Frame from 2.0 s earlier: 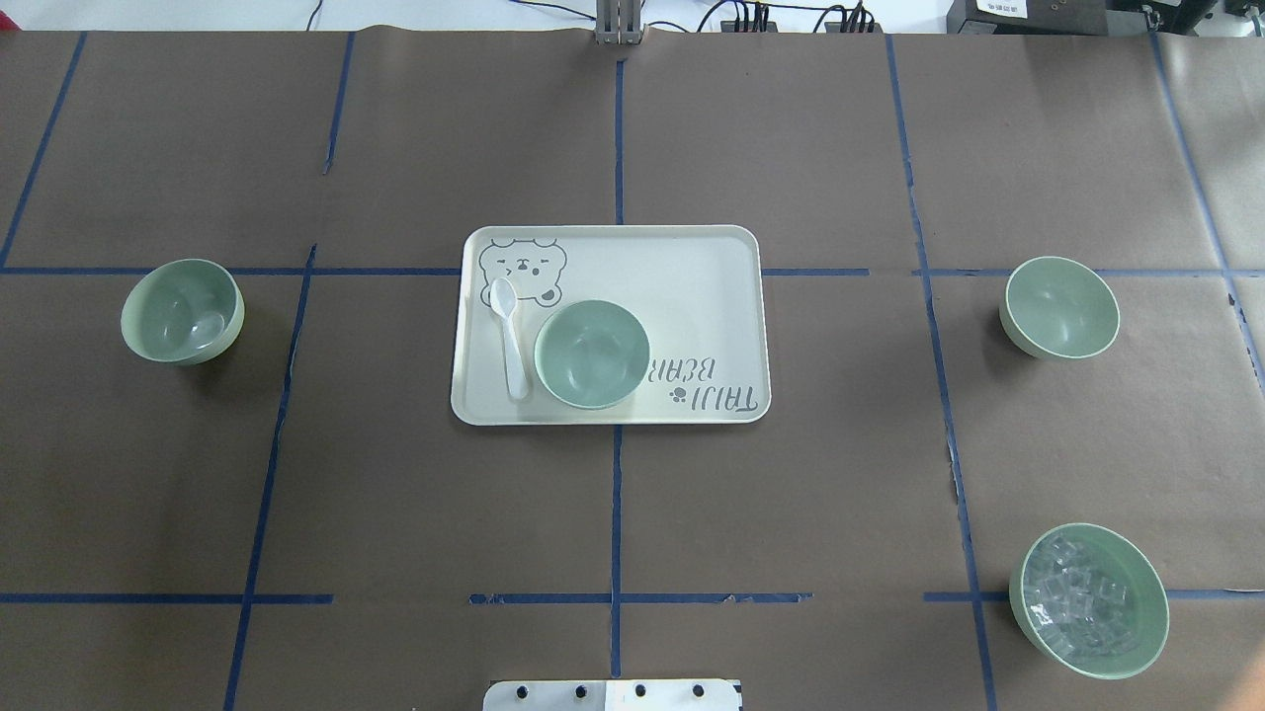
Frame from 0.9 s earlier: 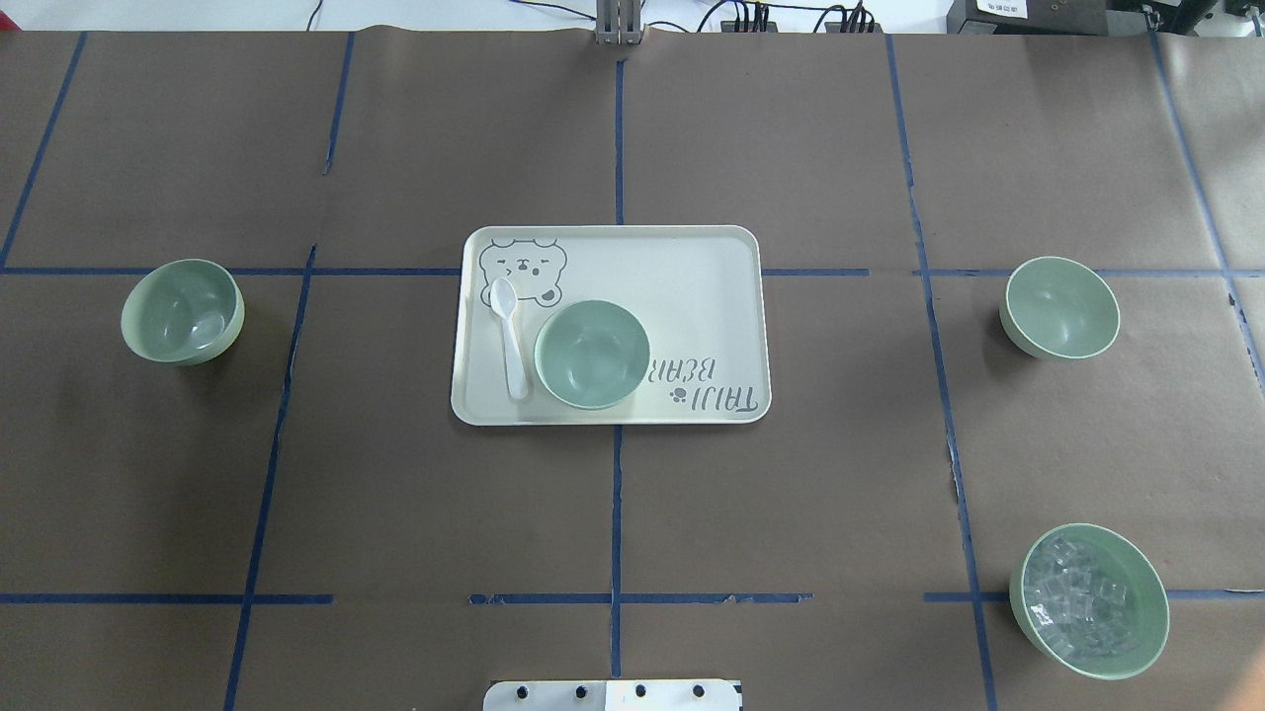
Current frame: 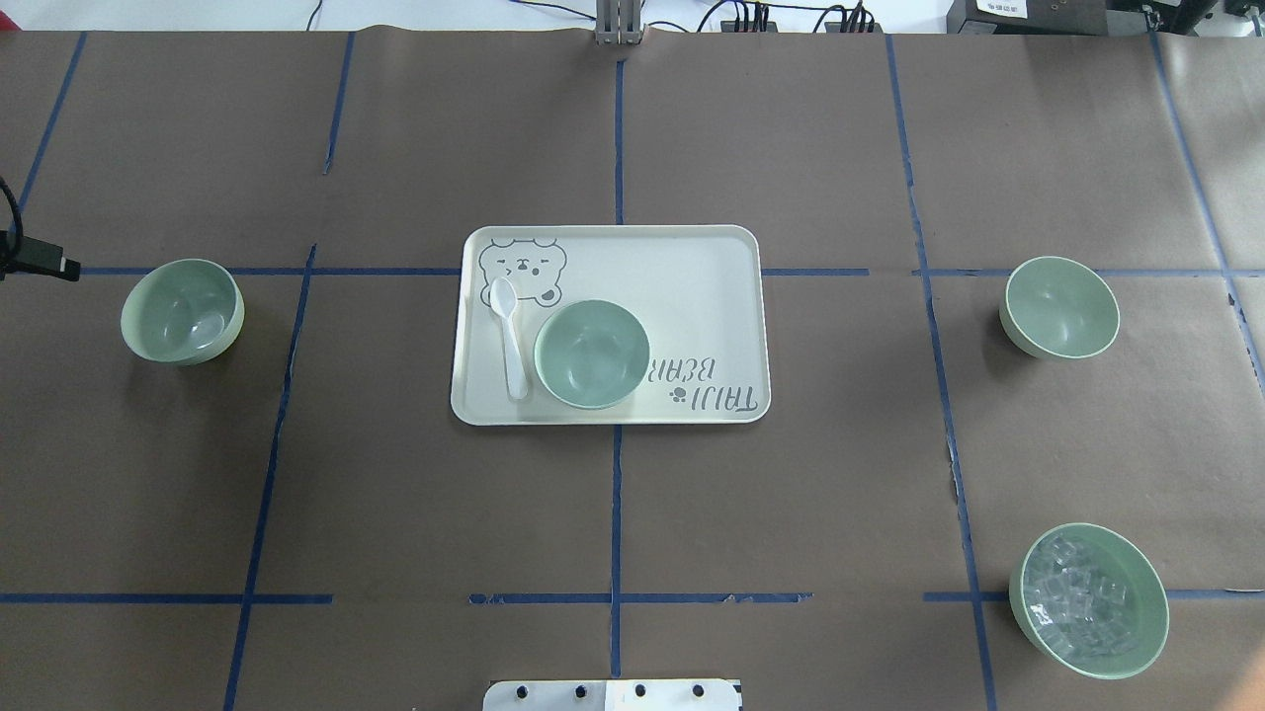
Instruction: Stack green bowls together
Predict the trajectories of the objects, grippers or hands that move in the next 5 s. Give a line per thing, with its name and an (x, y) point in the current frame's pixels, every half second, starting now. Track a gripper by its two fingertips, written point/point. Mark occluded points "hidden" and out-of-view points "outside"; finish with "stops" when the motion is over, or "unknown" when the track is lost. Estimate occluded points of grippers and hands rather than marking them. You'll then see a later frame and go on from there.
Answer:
green bowl: (182, 312) (182, 312) (182, 312) (198, 286) (214, 261) (230, 236) (247, 216) (284, 188) (358, 203) (447, 235) (513, 279)
green bowl: (1059, 308) (1059, 308) (1059, 308) (1059, 308) (1059, 308) (1059, 308) (1059, 308) (1058, 308) (1042, 299) (1032, 284) (1022, 273)
robot's left gripper: (12, 274)/(81, 275) (66, 297)/(133, 299) (108, 315)/(162, 316) (141, 316)/(144, 316) (144, 294)/(147, 294) (179, 253)/(183, 252) (218, 216)/(222, 215) (237, 205)/(241, 204) (299, 221)/(303, 219) (400, 257)/(404, 256) (491, 308)/(494, 307)
robot's right gripper: outside (1210, 226)/outside (1181, 227)/(1253, 232) (1174, 231)/(1245, 236) (1143, 249)/(1215, 251) (1086, 270)/(1155, 270) (1082, 288)/(1145, 290) (1082, 300)/(1109, 301) (1077, 306)/(1080, 306) (1067, 286)/(1070, 286) (1053, 269)/(1055, 270)

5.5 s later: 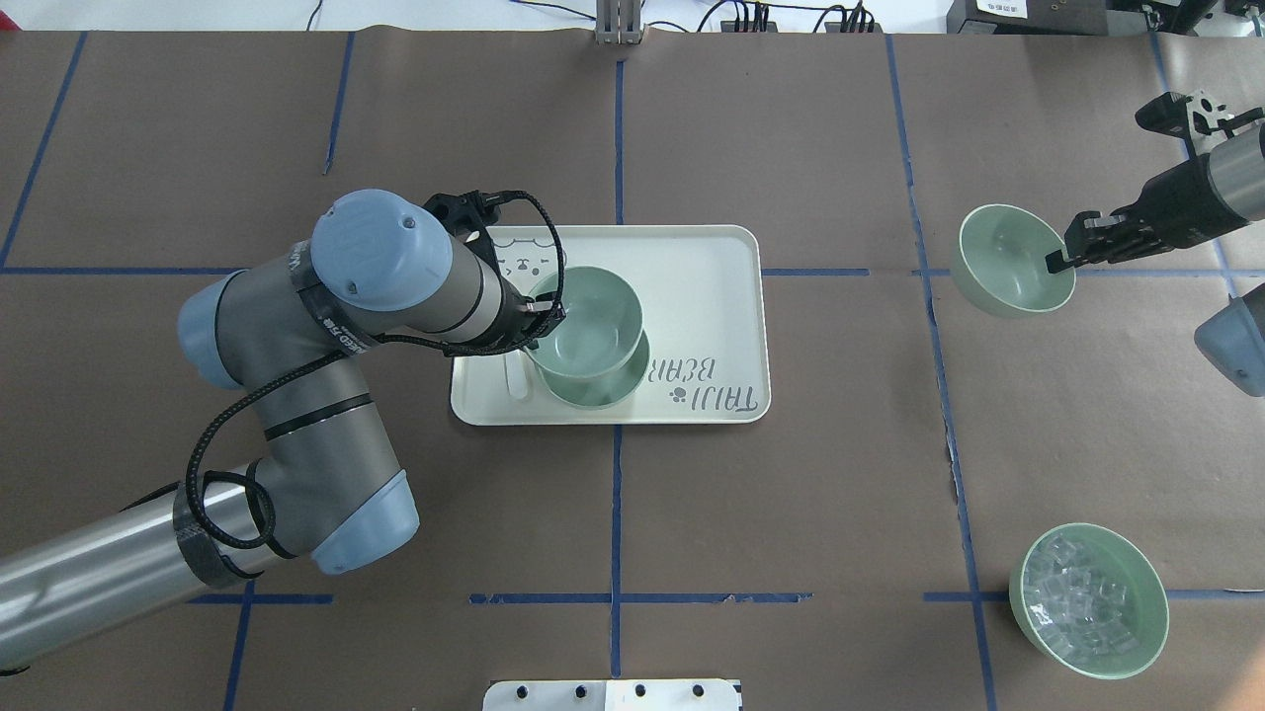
green bowl: (583, 326) (594, 345) stops
green bowl: (1012, 261) (1011, 259) (1003, 248) (926, 219) (721, 255) (646, 284) (585, 336) (585, 334) (592, 342) stops
robot's left gripper: (524, 339)/(527, 338) (535, 347)/(540, 345) (498, 359)/(565, 340) (447, 291)/(524, 276) (332, 221)/(413, 216) (273, 189)/(356, 191) (259, 187)/(342, 191) (254, 189)/(337, 193) (254, 190)/(336, 194) (249, 192)/(332, 197) (183, 179)/(265, 194)
robot's right gripper: (1049, 265)/(1052, 266) (1049, 265)/(1052, 266) (1037, 254)/(1040, 255) (923, 225)/(926, 226) (766, 265)/(769, 266) (674, 306)/(677, 306) (639, 338)/(643, 338) (640, 334)/(643, 334) (632, 332)/(659, 334) (635, 312)/(709, 319) (744, 296)/(822, 292)

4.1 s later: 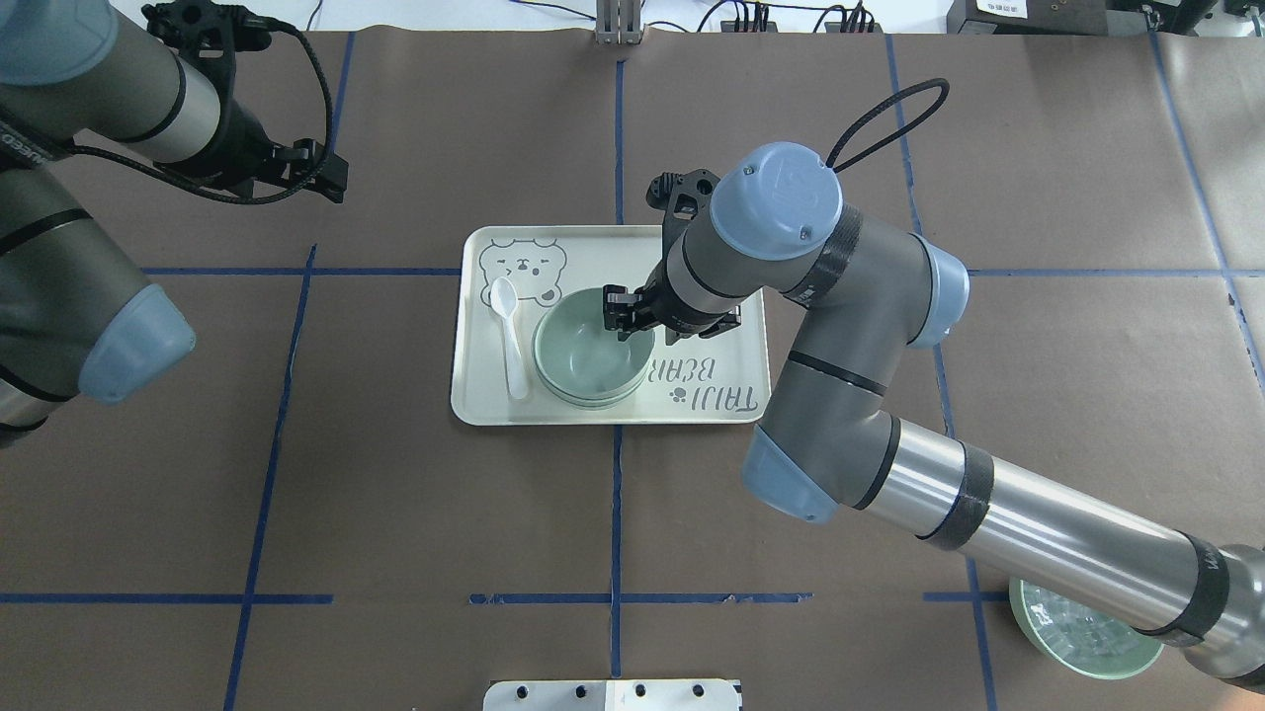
robot's left gripper: (254, 190)/(336, 194) (242, 192)/(325, 199) (151, 173)/(233, 191) outside/(46, 179) outside outside outside outside stops
robot's right gripper: (627, 331)/(666, 334) (656, 306)/(730, 313) (775, 291)/(853, 285) (989, 260)/(1063, 243) (1234, 273)/outside outside outside outside outside stops

